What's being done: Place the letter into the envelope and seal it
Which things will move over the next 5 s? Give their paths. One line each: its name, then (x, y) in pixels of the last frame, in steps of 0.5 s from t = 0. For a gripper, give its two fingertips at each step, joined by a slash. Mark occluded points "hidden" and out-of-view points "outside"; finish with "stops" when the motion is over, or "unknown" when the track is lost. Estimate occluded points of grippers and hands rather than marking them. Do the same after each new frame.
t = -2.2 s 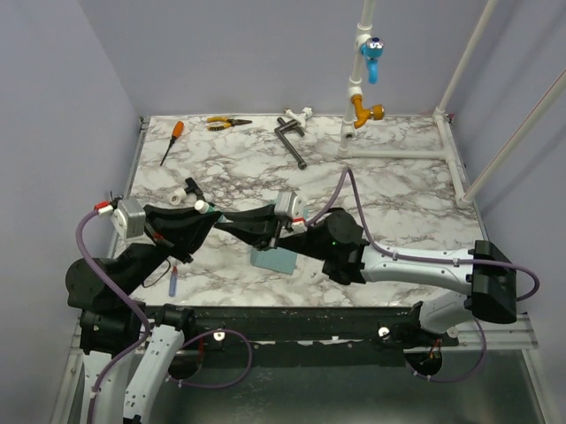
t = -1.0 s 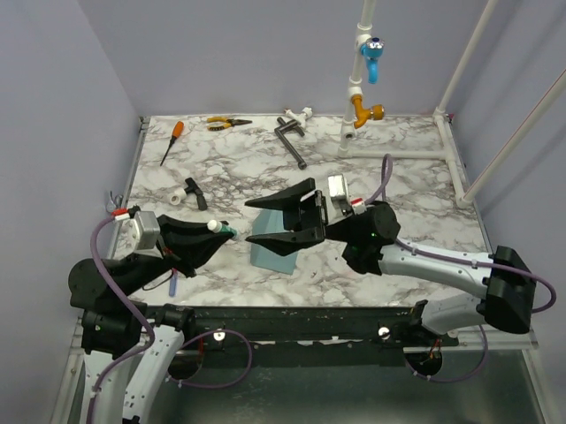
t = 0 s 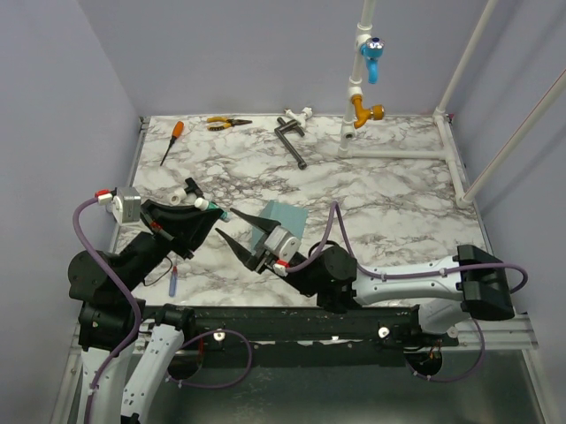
green and white glue stick: (211, 209) (211, 209) (213, 214) (227, 242) (226, 242) (222, 232) (220, 229) (218, 226) (232, 234) (240, 244) (238, 244)
robot's left gripper: (218, 204)/(220, 206) (218, 204)/(220, 206) (220, 208)/(222, 211) (234, 240)/(235, 244) (233, 236)/(234, 240) (229, 226)/(231, 229) (230, 224)/(231, 227) (223, 214)/(237, 240) (227, 226)/(241, 254) (233, 232)/(243, 251) (238, 240)/(243, 250)
robot's right gripper: (215, 227)/(228, 209) (217, 220)/(224, 212) (219, 218)/(222, 212) (232, 254)/(230, 248) (238, 258)/(230, 227) (234, 243)/(230, 214) (226, 242)/(224, 223) (221, 230)/(221, 223) (243, 239)/(242, 233) (244, 246)/(243, 240) (243, 244)/(242, 238)

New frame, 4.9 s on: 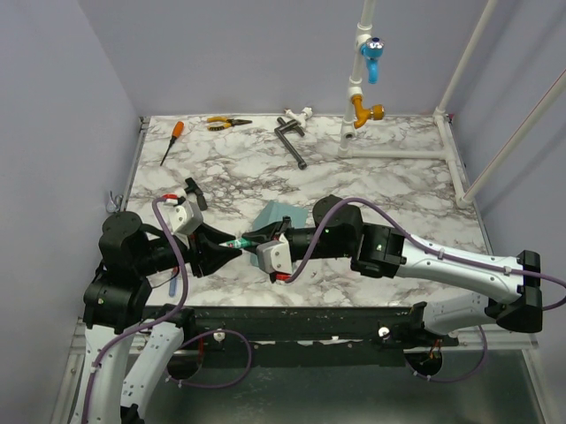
green and white glue stick: (239, 244) (237, 246) (237, 248) (226, 254) (222, 243) (220, 239) (219, 237) (219, 237) (224, 232) (256, 198) hidden
robot's left gripper: (238, 239)/(243, 250) (241, 245)/(243, 251) (240, 248)/(241, 253) (228, 250)/(230, 255) (222, 240)/(224, 245) (219, 235)/(222, 240) (219, 233)/(222, 238) (219, 232)/(222, 237) (209, 216)/(231, 250) (211, 195)/(233, 223) (225, 228)/(244, 231)
robot's right gripper: (243, 244)/(242, 238) (242, 246)/(240, 240) (242, 254)/(240, 226) (248, 229)/(249, 197) (234, 242)/(230, 219) (224, 244)/(220, 230) (218, 243)/(215, 231) (216, 239)/(215, 236) (221, 239)/(222, 235) (256, 197)/(260, 194) (277, 218)/(279, 215)

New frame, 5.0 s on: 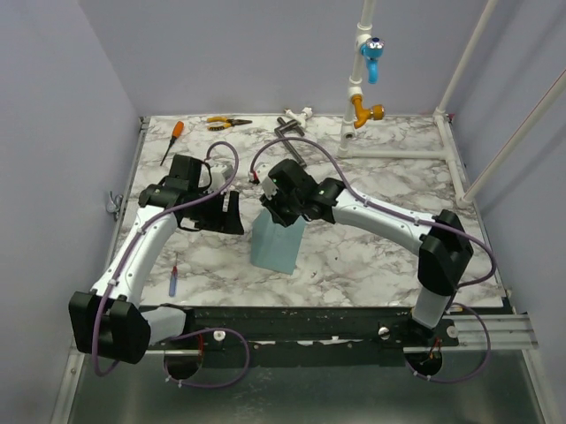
robot's left gripper: (225, 227)/(244, 230) (241, 241)/(256, 238) (251, 243)/(260, 241) (257, 243)/(257, 243) stops
robot's right gripper: (276, 218)/(279, 214) (280, 231)/(283, 228) (279, 232)/(282, 229) (280, 231)/(283, 227) (278, 220)/(281, 217) (275, 213)/(277, 210) (281, 223)/(283, 220) (282, 238)/(285, 235) (280, 243)/(282, 240) (280, 243)/(282, 239) (288, 230)/(291, 226)

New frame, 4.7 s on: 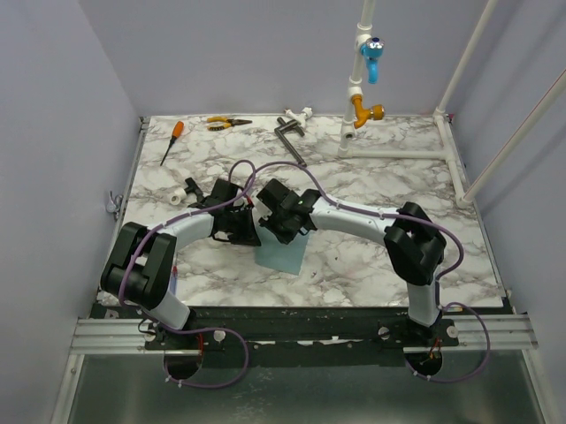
green and white glue stick: hidden hidden hidden hidden (310, 191) (318, 197) (320, 206) (321, 215) (318, 218) (329, 216) hidden
teal envelope: (283, 241) (287, 226) (287, 223) (286, 221) (286, 221) (286, 221) (286, 221) (287, 221) (293, 221) (298, 220) (300, 219)
robot's left gripper: (261, 243)/(261, 243) (261, 243)/(261, 243) (263, 240)/(263, 240) (257, 230)/(257, 230) (256, 223)/(257, 223) (257, 220)/(259, 220) (258, 220)/(259, 220) (263, 222)/(265, 222) (277, 218)/(279, 218) (279, 218)/(286, 220) (277, 215)/(287, 219)
robot's right gripper: (283, 238)/(285, 234) (287, 225)/(290, 221) (282, 223)/(285, 220) (283, 211)/(286, 209) (307, 193)/(310, 192) (327, 188)/(331, 188) (330, 199)/(343, 202) (327, 206)/(340, 207) (313, 206)/(323, 205) (301, 205)/(301, 205) (291, 219)/(291, 219)

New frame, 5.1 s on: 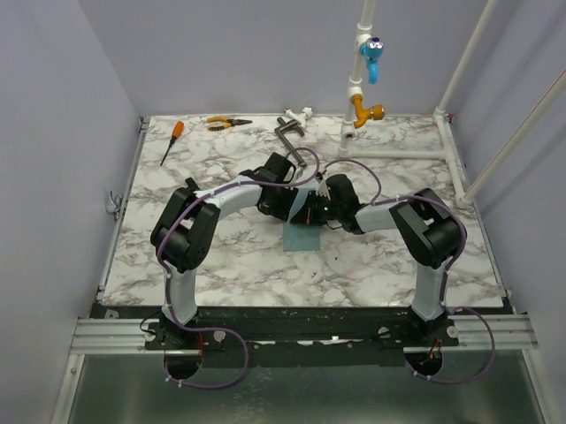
green and white glue stick: hidden hidden hidden (365, 195) (371, 192) (379, 189) (385, 186) (392, 184) (397, 181) (401, 178) (402, 178)
teal envelope: (301, 219) (302, 216) (302, 220) (303, 224) (304, 230) (304, 232) (307, 232) (312, 231) stops
robot's left gripper: (277, 215)/(287, 219) (288, 213)/(295, 220) (285, 218)/(280, 247) (298, 239)/(285, 267) (291, 260)/(283, 289) (298, 264)/(289, 293) (298, 266)/(289, 292) (299, 263)/(290, 290) stops
robot's right gripper: (293, 220)/(293, 220) (293, 217)/(293, 217) (292, 218)/(292, 218) (294, 228)/(294, 228) (297, 239)/(297, 239) (297, 242)/(297, 242) (293, 230)/(293, 230) (300, 229)/(300, 229) (305, 228)/(305, 228) (313, 227)/(313, 227) (318, 230)/(318, 230)

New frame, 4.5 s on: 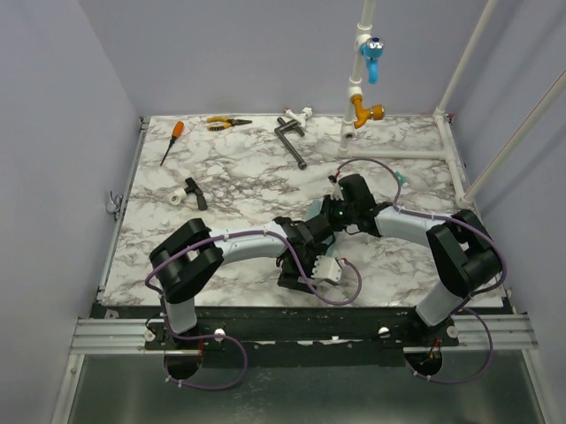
robot's left gripper: (298, 262)/(290, 288) (299, 262)/(290, 288) (298, 262)/(290, 288) (293, 254)/(287, 281) (287, 244)/(284, 271) (271, 229)/(275, 254) (269, 227)/(273, 252) (270, 226)/(274, 251) (270, 226)/(274, 251) (267, 220)/(273, 246) (243, 209)/(256, 234)
robot's right gripper: (313, 227)/(313, 227) (318, 230)/(318, 230) (320, 228)/(320, 228) (312, 221)/(312, 221) (313, 218)/(313, 218) (306, 222)/(307, 222) (308, 221)/(308, 221) (312, 221)/(312, 221) (314, 220)/(314, 220) (320, 200)/(321, 200) (373, 182)/(399, 184)

